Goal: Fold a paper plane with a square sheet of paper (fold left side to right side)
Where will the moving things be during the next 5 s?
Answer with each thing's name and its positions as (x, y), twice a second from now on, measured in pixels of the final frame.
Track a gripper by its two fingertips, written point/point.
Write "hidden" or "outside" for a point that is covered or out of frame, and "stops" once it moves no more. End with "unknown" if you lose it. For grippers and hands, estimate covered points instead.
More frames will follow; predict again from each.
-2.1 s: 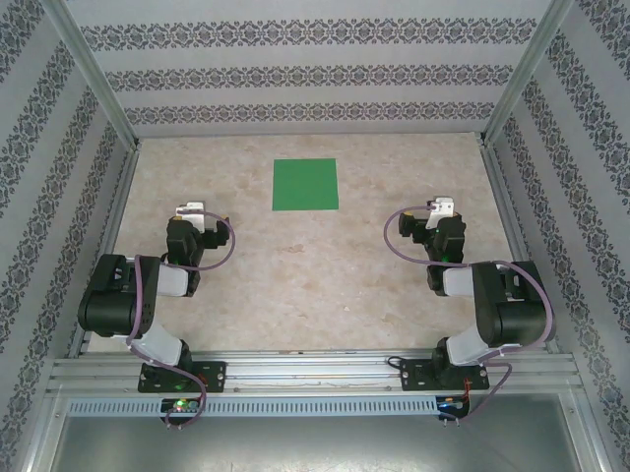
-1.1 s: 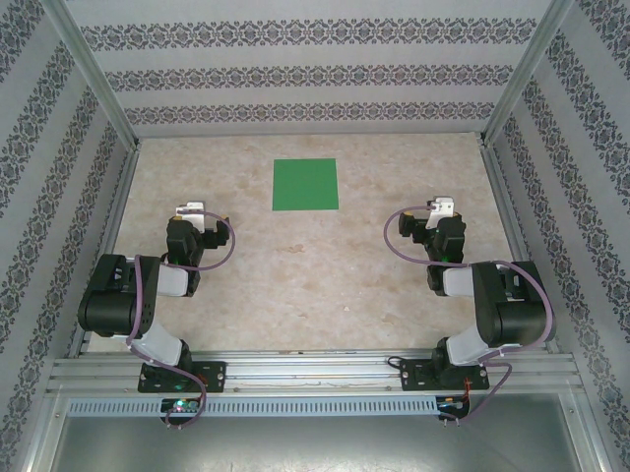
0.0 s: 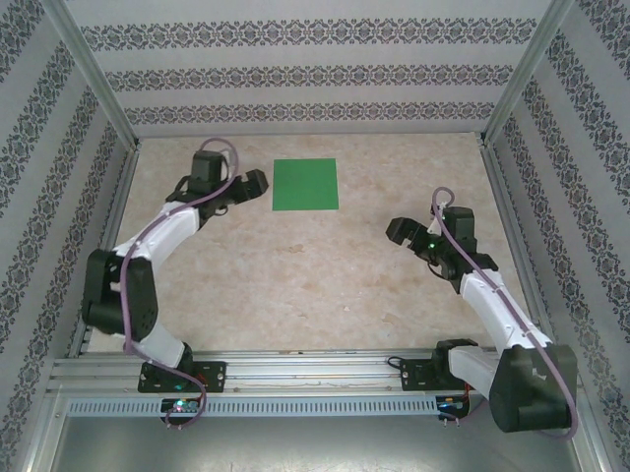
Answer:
green paper sheet: (305, 184) (305, 184) (306, 185) (305, 200) (303, 231) (303, 247) stops
robot's left gripper: (235, 192)/(262, 182) (292, 192)/(307, 187) (299, 196)/(310, 192) (298, 209)/(308, 206) (295, 253)/(305, 249) (294, 263)/(306, 259) (275, 264)/(285, 260) (273, 270)/(282, 266) stops
robot's right gripper: (391, 228)/(416, 242) (378, 232)/(403, 246) (378, 232)/(404, 246) (379, 233)/(405, 246) (377, 236)/(404, 248) (365, 233)/(395, 241) (326, 228)/(359, 226) (310, 231)/(341, 225) (307, 237)/(338, 230) stops

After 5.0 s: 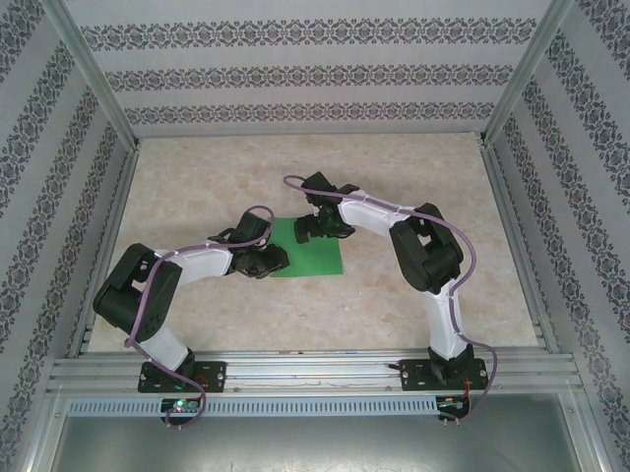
green paper sheet: (305, 246) (305, 248) (306, 247) (304, 248) (302, 249) (303, 245) (306, 234) (309, 223) (306, 225) (307, 241) (298, 258)
robot's left gripper: (277, 268)/(286, 264) (280, 255)/(289, 251) (286, 257)/(293, 254) (287, 256)/(294, 253) (289, 255)/(295, 252) (271, 242)/(286, 234) (257, 222)/(273, 222) (271, 204)/(281, 213) (281, 211)/(282, 211) (281, 236)/(281, 236) (274, 253)/(274, 252)
robot's right gripper: (305, 237)/(335, 231) (313, 226)/(343, 221) (311, 230)/(341, 226) (307, 233)/(334, 229) (305, 238)/(320, 237) (311, 238)/(316, 240) (320, 212)/(322, 213) (309, 220)/(309, 219) (307, 211)/(310, 210) (334, 205)/(351, 207) (330, 245)/(330, 245)

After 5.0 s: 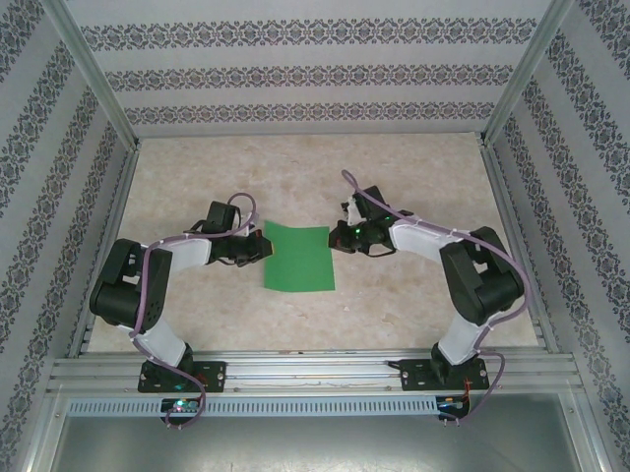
green paper sheet: (298, 258) (297, 259) (299, 258) (308, 258) stops
robot's left gripper: (274, 253)/(274, 253) (273, 253)/(274, 253) (278, 249)/(286, 246) (297, 244)/(309, 239) (305, 247)/(311, 245) (306, 249)/(309, 248) (306, 249)/(309, 248) (306, 249)/(309, 247) (293, 240)/(306, 237) (293, 257)/(307, 253) (294, 258)/(304, 255)
robot's right gripper: (330, 244)/(330, 245) (330, 255)/(330, 255) (330, 256)/(330, 256) (330, 256)/(330, 256) (329, 255)/(329, 255) (329, 240)/(338, 244) (315, 244)/(324, 249) (319, 247)/(319, 247) (323, 248)/(323, 248) stops

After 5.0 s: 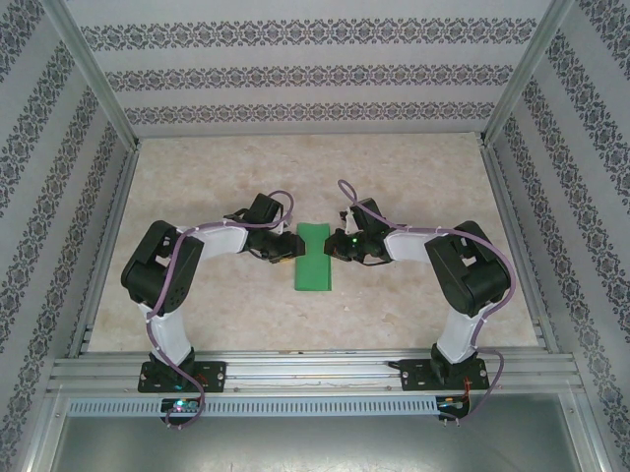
robot's right gripper: (324, 251)/(327, 252) (336, 241)/(345, 244) (344, 243)/(354, 247) (344, 243)/(354, 247) (344, 243)/(354, 247) (344, 244)/(354, 248) (344, 244)/(354, 248) (343, 244)/(353, 248) (333, 251)/(337, 253) (325, 255)/(325, 255) (325, 260)/(325, 260)

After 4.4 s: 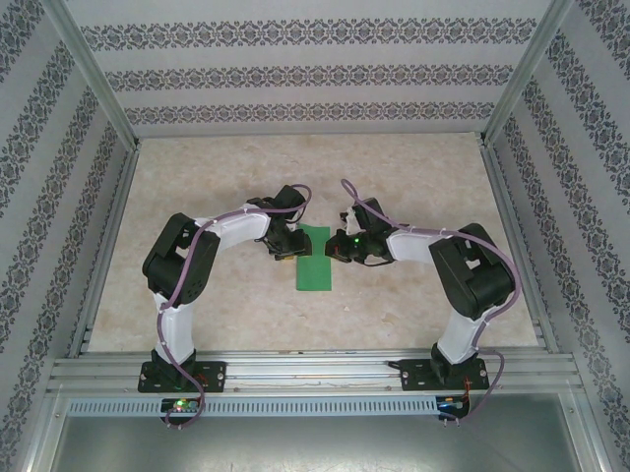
robot's left gripper: (294, 259)/(307, 257) (294, 259)/(307, 257) (293, 256)/(310, 254) (312, 246)/(317, 246) (307, 259)/(310, 258) (299, 261)/(301, 261) (300, 253)/(300, 253) (307, 260)/(307, 260) stops
robot's right gripper: (325, 253)/(325, 253) (324, 260)/(325, 260) (326, 260)/(326, 260) (326, 260)/(326, 260) (326, 260)/(326, 260) (326, 260)/(327, 260) (326, 260)/(326, 260) (326, 260)/(326, 260) (326, 259)/(326, 260) (317, 248)/(318, 249) (311, 249)/(311, 249)

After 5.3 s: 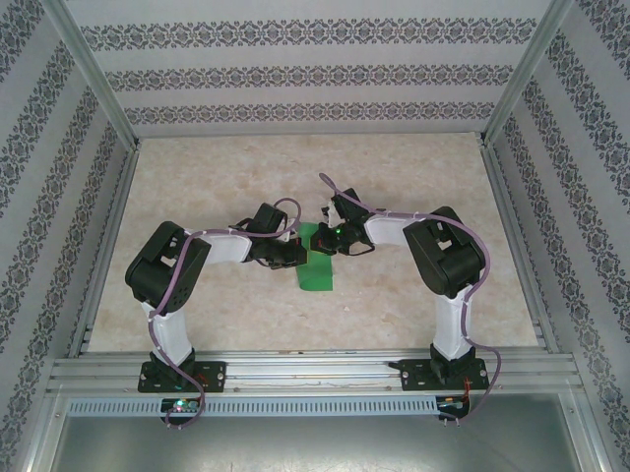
robot's left gripper: (306, 262)/(307, 262) (302, 273)/(303, 273) (296, 289)/(297, 289) (301, 271)/(302, 271) (303, 282)/(304, 282) (298, 292)/(299, 292) (300, 270)/(301, 270) (305, 269)/(307, 269) stops
robot's right gripper: (312, 249)/(312, 249) (313, 250)/(313, 250) (313, 251)/(313, 251) (313, 251)/(313, 251) (313, 251)/(313, 251) (313, 251)/(313, 251) (313, 251)/(313, 251) (312, 251)/(313, 251) (315, 247)/(316, 247) (315, 269)/(315, 269) (317, 275)/(317, 275)

